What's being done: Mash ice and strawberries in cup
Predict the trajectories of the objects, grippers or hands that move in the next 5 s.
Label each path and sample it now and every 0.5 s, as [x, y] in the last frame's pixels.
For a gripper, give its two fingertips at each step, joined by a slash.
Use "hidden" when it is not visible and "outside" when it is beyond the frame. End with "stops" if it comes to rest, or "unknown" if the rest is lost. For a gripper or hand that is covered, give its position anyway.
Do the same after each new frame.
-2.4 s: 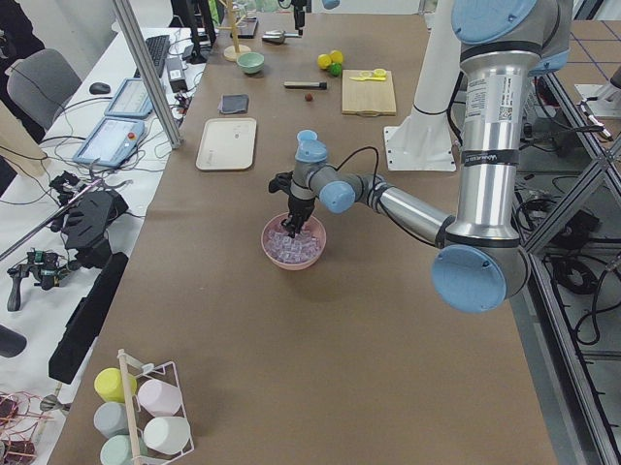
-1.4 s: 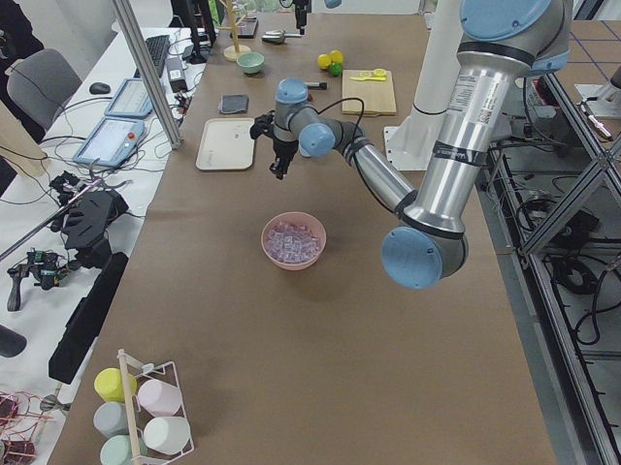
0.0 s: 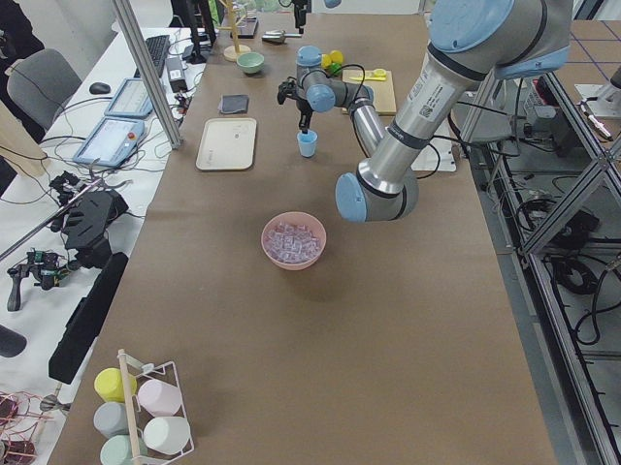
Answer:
red strawberry: hidden hidden hidden hidden [309, 97] [309, 97] [309, 97] [307, 99] [304, 102] [300, 106] [303, 115]
robot's left gripper: [305, 134]/[307, 130] [304, 133]/[308, 119] [285, 141]/[290, 123] [272, 165]/[278, 146] [270, 176]/[276, 156] [271, 173]/[278, 154] [272, 174]/[278, 155] [272, 174]/[278, 155] [270, 177]/[277, 158] [258, 204]/[269, 185] [253, 228]/[265, 207]
robot's right gripper: [302, 34]/[298, 29] [300, 34]/[296, 29] [294, 45]/[293, 40] [298, 72]/[297, 65] [308, 91]/[306, 83] [312, 98]/[309, 90] [310, 101]/[308, 93] [309, 100]/[308, 96] [303, 100]/[302, 97] [298, 105]/[298, 103] [306, 119]/[306, 116]

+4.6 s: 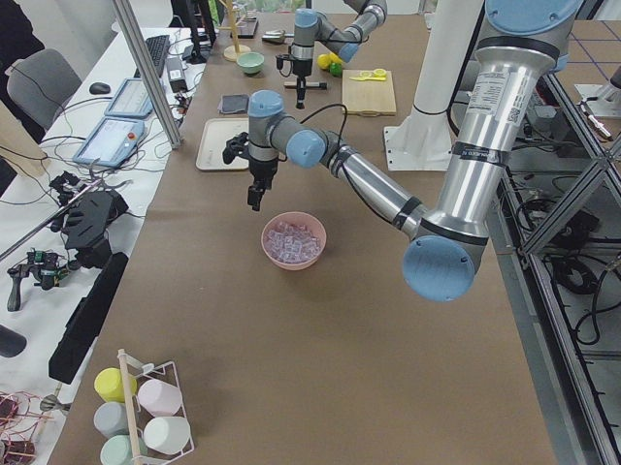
red strawberry: [300, 107] [304, 117] [309, 128] hidden hidden hidden hidden hidden hidden hidden hidden
robot's left gripper: [256, 210]/[267, 191] [252, 230]/[265, 208] [252, 232]/[265, 210] [253, 232]/[265, 210] [249, 235]/[261, 212] [255, 258]/[268, 232] [258, 261]/[271, 233] [260, 255]/[273, 226] [259, 251]/[272, 223] stops
robot's right gripper: [299, 108]/[299, 105] [307, 122]/[307, 119] [310, 132]/[309, 128] [307, 135]/[306, 130] [294, 122]/[294, 112] [282, 94]/[282, 84] [278, 83]/[280, 72] [283, 84]/[286, 74] [288, 88]/[290, 79] [291, 90]/[293, 82] [291, 88]/[292, 85]

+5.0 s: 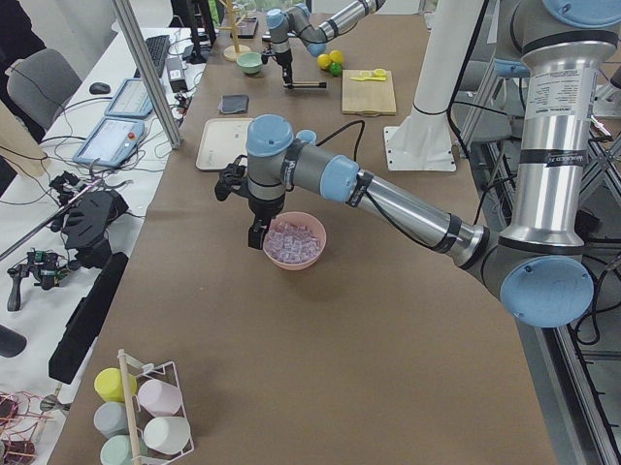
steel muddler with black tip: [306, 85] [304, 85] [302, 84] [303, 90] [307, 108] [302, 112] [296, 116] [297, 118] [297, 117] [297, 112] [297, 110]
robot's left gripper: [258, 247]/[271, 220] [257, 245]/[269, 217] [256, 248]/[269, 220] [256, 258]/[269, 231] [256, 270]/[272, 242] stops
robot's right gripper: [291, 88]/[292, 85] [284, 78]/[285, 76] [278, 72]/[278, 70] [287, 85]/[286, 83] [292, 98]/[290, 96] [283, 99]/[281, 96] [284, 102]/[282, 99] [285, 104]/[283, 102] [286, 103]/[283, 101] [284, 89]/[282, 87] [285, 97]/[282, 95]

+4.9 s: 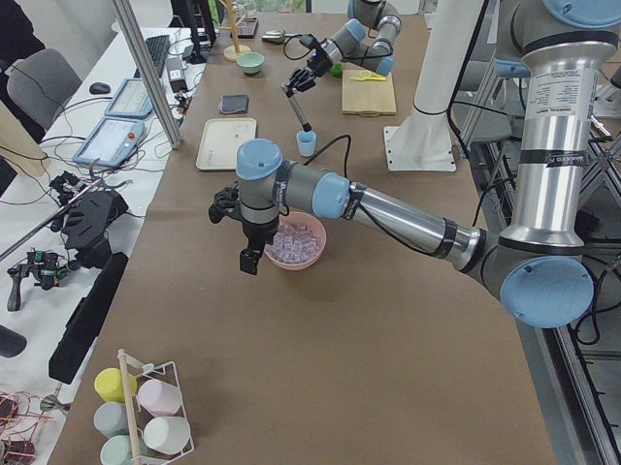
steel muddler with black tip: [297, 108] [297, 116] [292, 107] [288, 96] [283, 86] [288, 79] [294, 73] [299, 69] [301, 72] stops
robot's right gripper: [284, 95]/[282, 93] [285, 103]/[283, 101] [284, 109]/[282, 106] [278, 99]/[275, 97] [267, 77]/[265, 74] [272, 66]/[271, 64] [282, 69]/[282, 67] [286, 71]/[286, 68] [288, 75]/[289, 72] [289, 77]/[290, 72] [285, 74]/[288, 65]

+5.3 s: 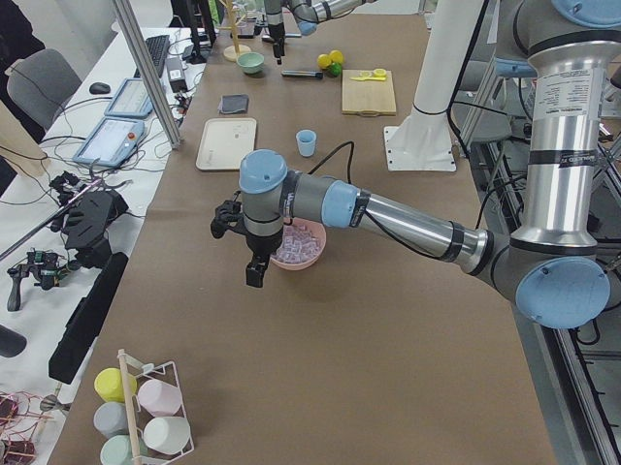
robot's left gripper: [258, 285]/[271, 255] [258, 304]/[270, 273] [260, 331]/[274, 298] [268, 344]/[277, 309] [268, 345]/[277, 310] [265, 343]/[275, 309] [265, 345]/[274, 310] [267, 349]/[276, 314] stops
robot's right gripper: [281, 65]/[284, 57] [284, 45]/[285, 39] [294, 25]/[294, 19] [305, 13]/[305, 7] [301, 9]/[301, 2] stops

